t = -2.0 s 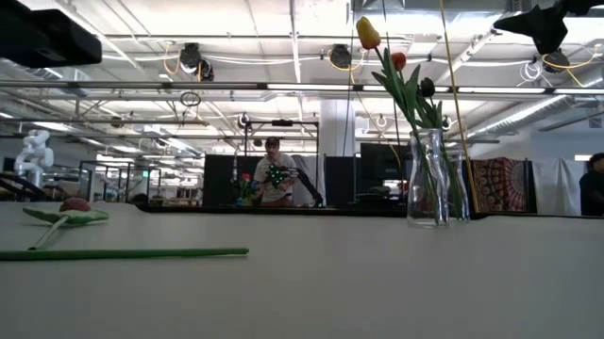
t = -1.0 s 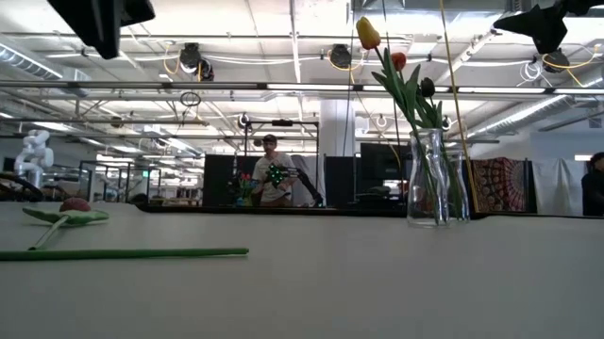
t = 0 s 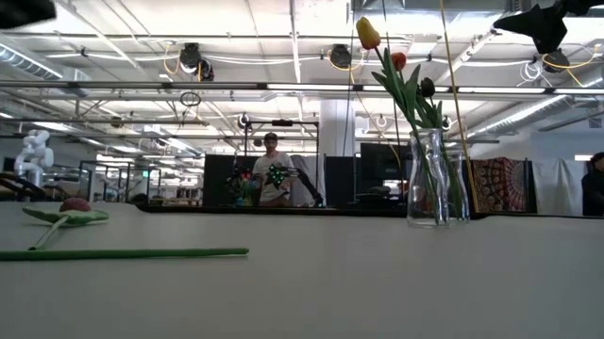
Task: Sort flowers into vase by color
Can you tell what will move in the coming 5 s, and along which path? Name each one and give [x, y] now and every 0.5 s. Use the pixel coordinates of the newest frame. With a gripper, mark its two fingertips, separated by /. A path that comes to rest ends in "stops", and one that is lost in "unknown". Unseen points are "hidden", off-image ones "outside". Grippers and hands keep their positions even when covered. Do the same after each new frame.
dark purple tulip: [94, 254] [94, 254] [94, 254] [94, 254] [94, 254] [94, 254] [94, 254] [39, 264] [28, 265] [30, 259] [32, 257]

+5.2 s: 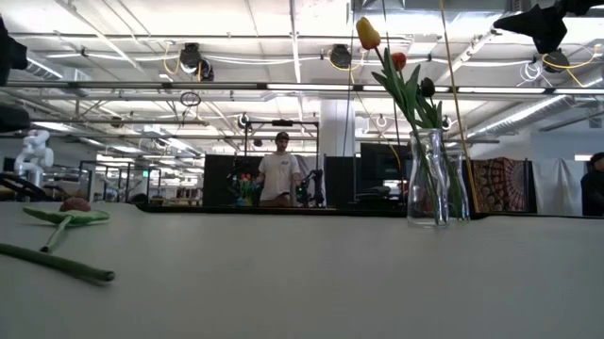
dark purple tulip: [33, 257] hidden [31, 85] [69, 40] [188, 70] [234, 73] [265, 69] [283, 55] [291, 34] [292, 16] [283, 10]
robot's left gripper: outside outside outside [115, 43]/[114, 43] [202, 72]/[203, 72] [244, 72]/[244, 73] [279, 69]/[279, 69] [311, 36]/[311, 36] [320, 14]/[320, 13] outside outside
robot's right gripper: outside/[495, 24] outside/[495, 24] outside/[495, 24] outside/[495, 24] outside/[495, 24] outside/[495, 24] outside/[495, 23] outside/[494, 22] outside/[494, 20] outside/[494, 23] outside/[485, 9]

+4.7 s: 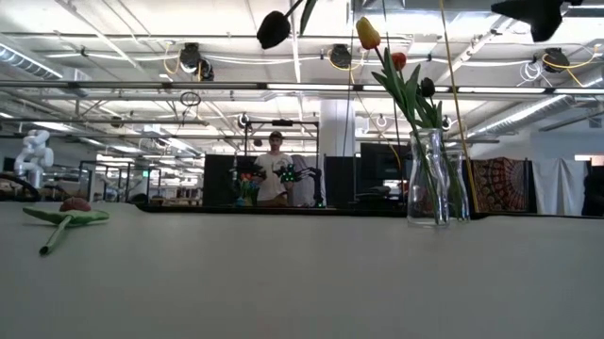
dark purple tulip: [291, 11] [277, 9] [264, 7] [268, 12] [281, 6] [286, 3] hidden hidden hidden hidden [278, 3]
robot's right gripper: outside/[492, 9] outside/[474, 17] outside outside outside outside outside outside outside outside outside

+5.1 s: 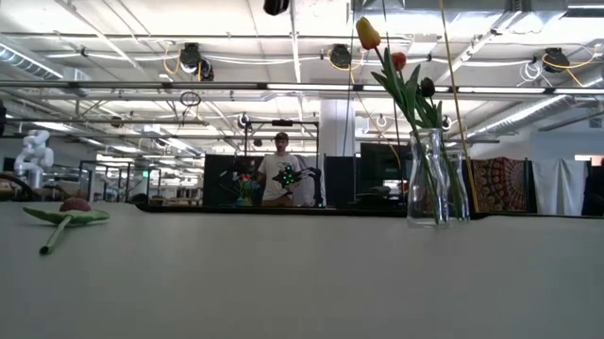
dark purple tulip: [277, 5] [275, 1] [277, 4] [282, 4] [284, 4] [284, 4] [285, 4] [290, 3] hidden hidden hidden

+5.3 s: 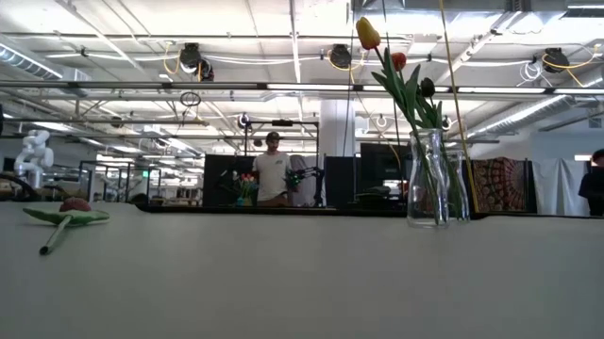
dark purple tulip: hidden hidden [551, 8] [544, 12] [538, 16] [530, 19] [520, 21] [509, 22] [509, 24] [513, 26] [503, 37]
robot's left gripper: outside outside outside outside outside outside [178, 1]/outside [181, 10]/[181, 5] [180, 22]/[180, 17] stops
robot's right gripper: outside outside outside outside outside outside outside outside [490, 2]/[490, 2] [495, 1]/[495, 1] [491, 31]/[491, 31]

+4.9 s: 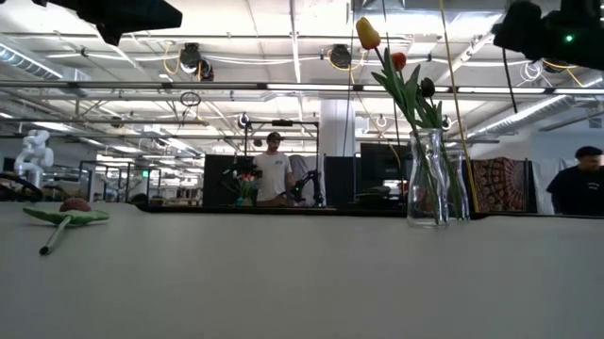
dark purple tulip: [504, 36] [505, 40] [493, 42] [466, 41] [454, 43] [466, 47] [469, 52] [459, 58] [452, 66] [452, 69] [449, 72]
robot's left gripper: [182, 21]/[182, 16] [185, 23]/[184, 18] [185, 23]/[184, 18] [184, 23]/[184, 19] [184, 23]/[184, 19] [186, 28]/[186, 24] stops
robot's right gripper: [493, 28]/[493, 28] [492, 38]/[492, 38] [485, 46]/[485, 46] [450, 45]/[450, 45] [438, 51]/[438, 51] [458, 46]/[458, 46] [455, 53]/[455, 53] [446, 64]/[446, 64] [435, 78]/[435, 78] [434, 81]/[434, 81] [433, 84]/[433, 84]

